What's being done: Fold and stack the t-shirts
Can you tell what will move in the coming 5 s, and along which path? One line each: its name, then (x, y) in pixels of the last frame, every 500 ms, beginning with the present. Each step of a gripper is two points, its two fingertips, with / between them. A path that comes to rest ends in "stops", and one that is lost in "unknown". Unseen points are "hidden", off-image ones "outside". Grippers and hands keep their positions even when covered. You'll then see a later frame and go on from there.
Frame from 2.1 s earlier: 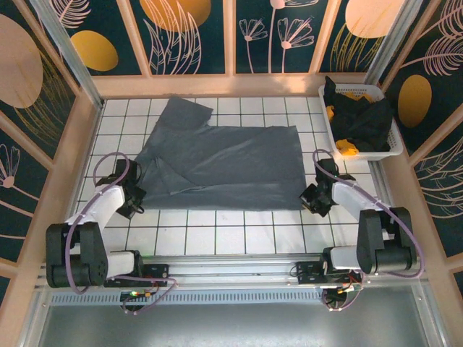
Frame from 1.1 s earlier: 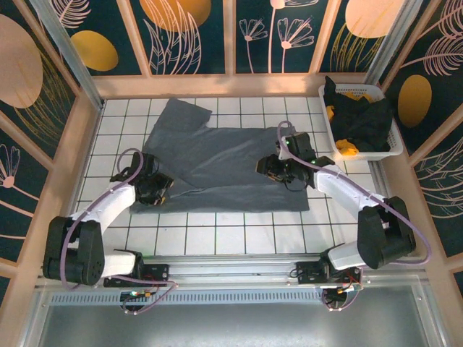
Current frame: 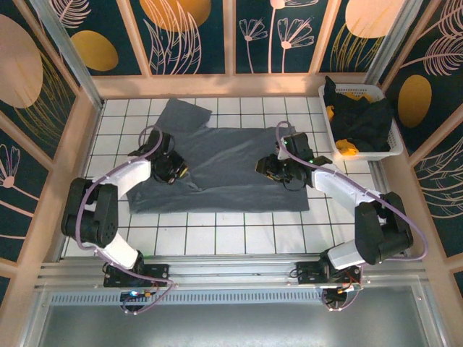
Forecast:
grey t-shirt: (215, 166) (215, 166) (214, 168) (211, 176) (211, 181) stops
robot's left gripper: (184, 170)/(184, 170) (191, 165)/(193, 164) (168, 175)/(175, 167) (155, 201)/(162, 192) (154, 144)/(162, 137) (157, 115)/(165, 110) (163, 115)/(169, 110) (174, 118)/(174, 118) (165, 111)/(166, 111) (167, 111)/(167, 111) (163, 115)/(163, 114)
robot's right gripper: (257, 169)/(263, 172) (258, 169)/(264, 172) (276, 190)/(283, 193) (276, 207)/(283, 210) (269, 165)/(278, 169) (268, 126)/(276, 131) (272, 136)/(280, 140) (287, 135)/(293, 139) (288, 134)/(294, 137) (290, 138)/(290, 138) (289, 132)/(289, 133)

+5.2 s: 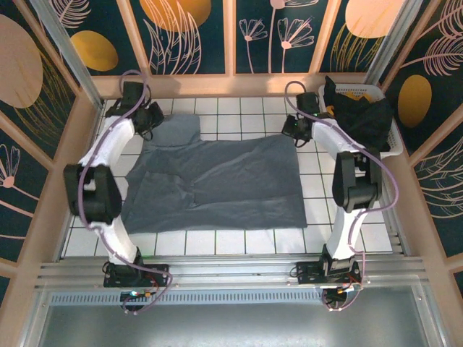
grey t-shirt: (210, 180) (213, 196) (213, 199) (213, 199) (213, 200) (213, 200) (212, 189) (212, 174) (213, 169) stops
robot's left gripper: (158, 119)/(158, 119) (137, 167)/(137, 167) (123, 184)/(124, 184) (123, 208)/(123, 208) (120, 218)/(125, 207) (146, 180)/(151, 173) (137, 173)/(140, 168) (132, 144)/(140, 135) (172, 162)/(180, 157) (178, 164)/(182, 162) (181, 164)/(181, 164)
robot's right gripper: (290, 131)/(290, 131) (295, 158)/(296, 158) (299, 167)/(299, 167) (302, 192)/(302, 192) (303, 192)/(307, 194) (282, 176)/(286, 179) (285, 173)/(289, 176) (281, 141)/(288, 145) (239, 149)/(245, 151) stops

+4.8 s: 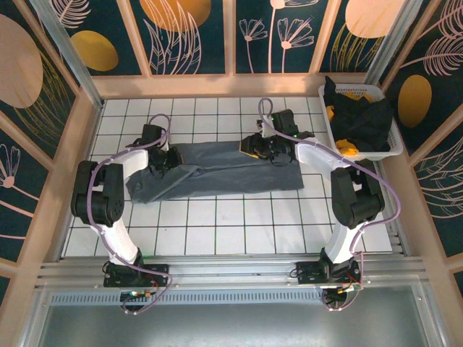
grey t-shirt: (214, 169) (214, 169) (213, 171) (213, 171) (213, 171) (213, 171) (213, 170) (214, 169) (214, 169) (216, 168) (226, 164)
robot's left gripper: (179, 162)/(180, 162) (185, 171)/(185, 171) (193, 191)/(199, 185) (177, 185)/(182, 176) (141, 186)/(147, 180) (144, 181)/(146, 180) (141, 173)/(142, 173) (138, 155)/(139, 155) (124, 169)/(134, 158) (160, 178)/(164, 171) (178, 138)/(181, 132)
robot's right gripper: (240, 149)/(246, 152) (241, 150)/(247, 153) (243, 155)/(249, 157) (242, 160)/(249, 163) (225, 167)/(230, 168) (224, 164)/(229, 165) (224, 160)/(230, 162) (229, 158)/(234, 160) (257, 149)/(259, 150) (281, 152)/(282, 153) (286, 182)/(287, 182)

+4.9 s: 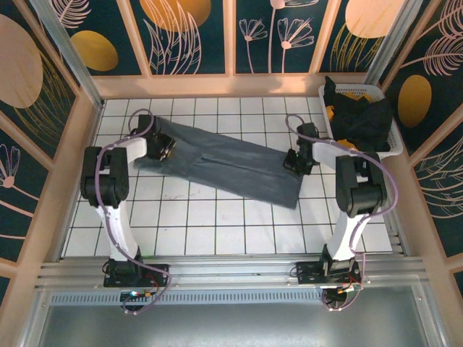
grey t-shirt: (221, 162) (239, 170) (239, 170) (239, 170) (239, 170) (239, 169) (238, 161) (237, 146) (236, 140) stops
robot's left gripper: (170, 151)/(173, 145) (218, 119)/(222, 114) (220, 114)/(227, 105) (206, 199)/(216, 195) (210, 233)/(221, 231) (215, 235)/(220, 234) (217, 224)/(218, 224) (215, 166)/(216, 166) (211, 144)/(211, 144) (208, 143)/(217, 135) (196, 159)/(207, 148)
robot's right gripper: (288, 169)/(289, 169) (259, 215)/(261, 216) (246, 199)/(253, 204) (270, 219)/(280, 222) (270, 228)/(278, 230) (270, 231)/(271, 232) (265, 216)/(265, 216) (260, 168)/(260, 168) (257, 137)/(257, 137) (256, 133)/(261, 137) (268, 147)/(277, 154)

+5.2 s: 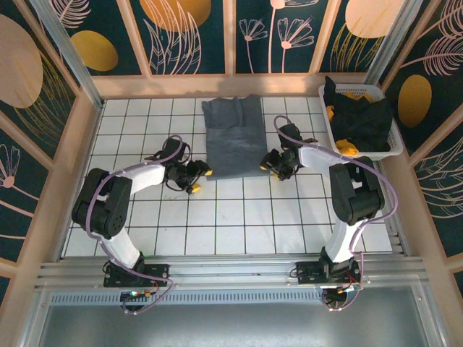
grey t-shirt: (236, 138) (236, 138) (235, 139) (234, 153) (233, 164) (234, 153) (235, 147) (236, 147) (236, 147) (231, 142) (205, 136)
robot's left gripper: (200, 185)/(209, 173) (212, 179)/(216, 173) (214, 166)/(215, 166) (206, 196)/(206, 195) (204, 175)/(204, 175) (207, 136)/(207, 136) (208, 134)/(216, 123) (211, 155)/(218, 144) (233, 174)/(238, 158) (240, 161)/(240, 160) (186, 141)/(186, 141)
robot's right gripper: (264, 167)/(273, 174) (263, 170)/(267, 173) (266, 166)/(266, 167) (258, 201)/(258, 201) (259, 185)/(259, 185) (263, 143)/(263, 144) (264, 121)/(271, 130) (272, 126)/(282, 137) (277, 148)/(286, 160) (281, 149)/(289, 161) (281, 148)/(289, 159)

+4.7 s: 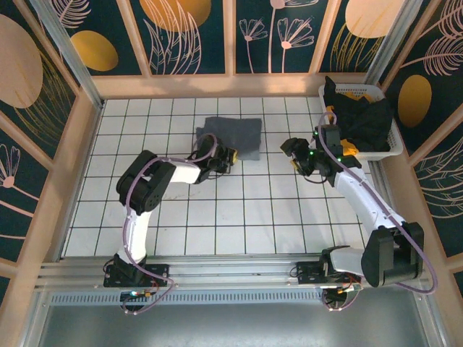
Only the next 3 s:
grey t-shirt: (229, 139) (188, 134) (148, 128) (140, 127) stops
robot's left gripper: (234, 155)/(234, 154) (155, 141)/(155, 140) (142, 142)/(142, 142) (142, 142)/(143, 140) (123, 133)/(135, 113) (103, 186)/(125, 170) (114, 171)/(138, 161)
robot's right gripper: (283, 149)/(291, 160) (277, 146)/(286, 157) (274, 144)/(282, 153) (273, 142)/(281, 152) (292, 123)/(310, 137) (319, 169)/(345, 177) (318, 159)/(343, 166)

